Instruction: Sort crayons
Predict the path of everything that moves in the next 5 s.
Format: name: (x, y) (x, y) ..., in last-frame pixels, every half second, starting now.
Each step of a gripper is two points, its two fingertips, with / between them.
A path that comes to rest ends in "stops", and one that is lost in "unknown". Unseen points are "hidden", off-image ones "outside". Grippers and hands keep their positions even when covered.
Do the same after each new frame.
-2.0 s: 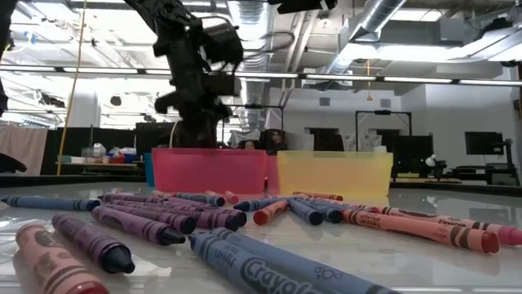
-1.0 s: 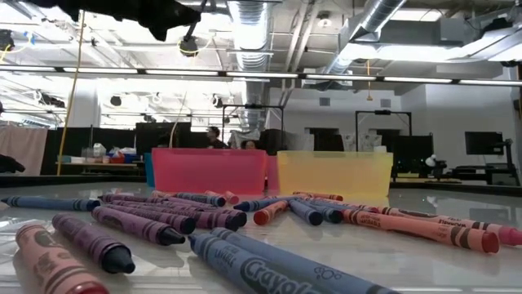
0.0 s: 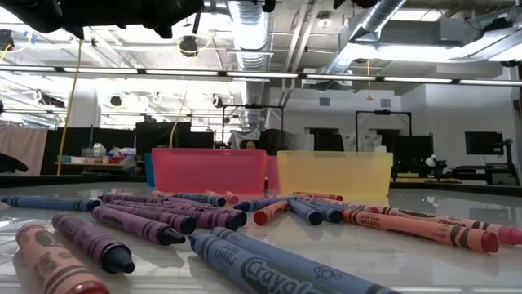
blue crayon: (199, 14) (201, 7) (200, 5) (207, 8) (207, 7) (207, 7) (210, 7) (223, 73) (237, 140) hidden hidden
robot's left gripper: (204, 7)/(204, 7) outside outside outside outside outside (214, 30)/(214, 26) (197, 81)/(201, 82) (194, 89)/(199, 88) (192, 94)/(196, 94) (195, 94)/(197, 93)
robot's right gripper: outside outside outside outside outside outside outside (235, 82)/(235, 82) (236, 137)/(236, 137) (232, 159)/(232, 159) (234, 156)/(238, 156)

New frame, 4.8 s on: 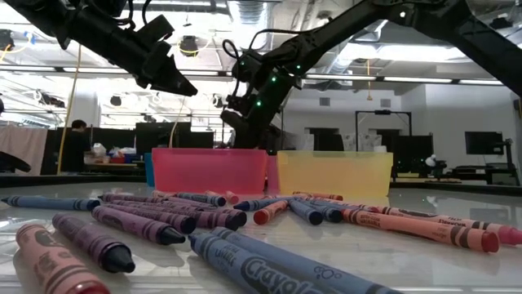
blue crayon: (51, 203) (51, 203) (51, 203) (51, 203) (51, 203) (51, 203) (47, 204) (39, 204) (31, 205) (30, 205) (47, 205)
robot's left gripper: (192, 95)/(196, 95) (179, 104)/(171, 97) (86, 104)/(51, 88) (63, 117)/(28, 101) (54, 158)/(14, 154) (77, 180)/(37, 185) (65, 189)/(21, 193) (34, 202)/outside (3, 213)/outside (42, 201)/(0, 207) (50, 183)/(18, 184)
robot's right gripper: (233, 160)/(236, 160) (250, 94)/(254, 96) (272, 4)/(274, 9) (265, 21)/(267, 25) (256, 18)/(259, 22) (254, 5)/(257, 12) (256, 8)/(259, 14) (255, 3)/(258, 9) (255, 3)/(258, 9) (255, 1)/(258, 7) outside/(257, 5)

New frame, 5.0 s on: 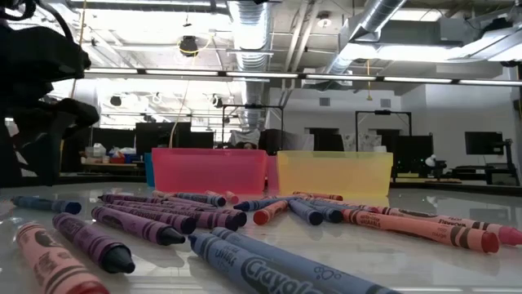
blue crayon: (47, 205) (61, 204) (68, 203) (70, 203) (72, 203) (73, 203) (68, 202) (133, 106) (162, 78) (170, 22) (170, 2)
robot's left gripper: (50, 183)/(18, 184) (110, 150)/(103, 155) (132, 133)/(132, 134) (157, 133)/(156, 139) (98, 145)/(62, 148) (76, 209)/(33, 217) (41, 223)/(38, 224) (133, 109)/(132, 109) (162, 78)/(162, 78) (184, 5)/(184, 5) outside
robot's right gripper: outside/(257, 5) (253, 2)/(255, 7) (247, 10)/(249, 15) outside/(259, 3) outside outside outside outside outside outside outside

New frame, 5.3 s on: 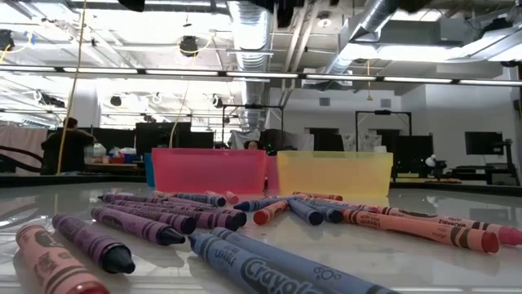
blue crayon: hidden hidden (187, 2) (189, 2) (196, 8) (222, 45) (254, 100) hidden hidden hidden hidden
robot's left gripper: outside outside outside outside outside (196, 38)/(199, 35) (184, 67)/(188, 66) (182, 74)/(186, 72) (179, 85)/(180, 84) (169, 101)/(157, 102) (170, 148)/(151, 151)
robot's right gripper: outside outside outside outside outside (222, 26)/(223, 27) (254, 104)/(255, 104) (239, 147)/(240, 147) (229, 142)/(238, 142) (264, 44)/(269, 50) outside

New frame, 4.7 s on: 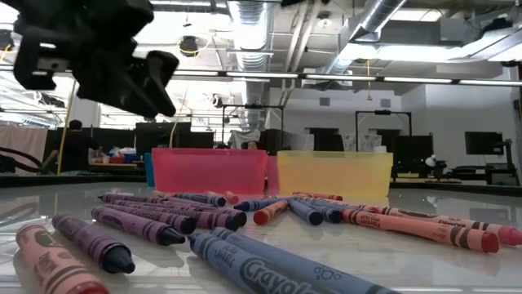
red crayon: (171, 197) (171, 197) (171, 197) (172, 197) (167, 181) (181, 122) (195, 62) (210, 2) (217, 17) (225, 32) (232, 47)
blue crayon: (198, 199) (198, 199) (198, 199) (208, 198) stops
robot's left gripper: (172, 115)/(158, 117) (169, 167)/(150, 171) (161, 204)/(142, 208) (142, 220)/(140, 220) (164, 181)/(163, 181) (198, 46)/(198, 46) outside outside outside outside (211, 67)/(213, 67)
robot's right gripper: (278, 1)/(282, 10) outside outside outside outside outside outside outside outside outside (236, 35)/(236, 35)

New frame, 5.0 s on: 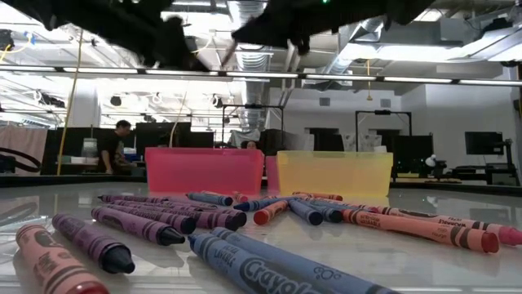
red crayon: (232, 47) (245, 85) (254, 116) hidden hidden hidden hidden hidden hidden hidden hidden
robot's left gripper: (211, 67)/(213, 67) (194, 92)/(197, 93) (195, 93)/(198, 93) (190, 102)/(193, 103) (187, 106)/(189, 106) (187, 106)/(189, 107) (186, 107)/(188, 107) (184, 109)/(186, 109) (184, 109)/(186, 110) (189, 112)/(190, 112) (174, 135)/(173, 135)
robot's right gripper: (236, 35)/(236, 35) (249, 95)/(249, 95) (257, 112)/(257, 112) (233, 137)/(234, 138) (232, 149)/(233, 150) (225, 137)/(226, 137) (236, 165)/(236, 164) (238, 169)/(236, 165) (218, 130)/(216, 121) (300, 104)/(295, 105) (359, 169)/(354, 164)

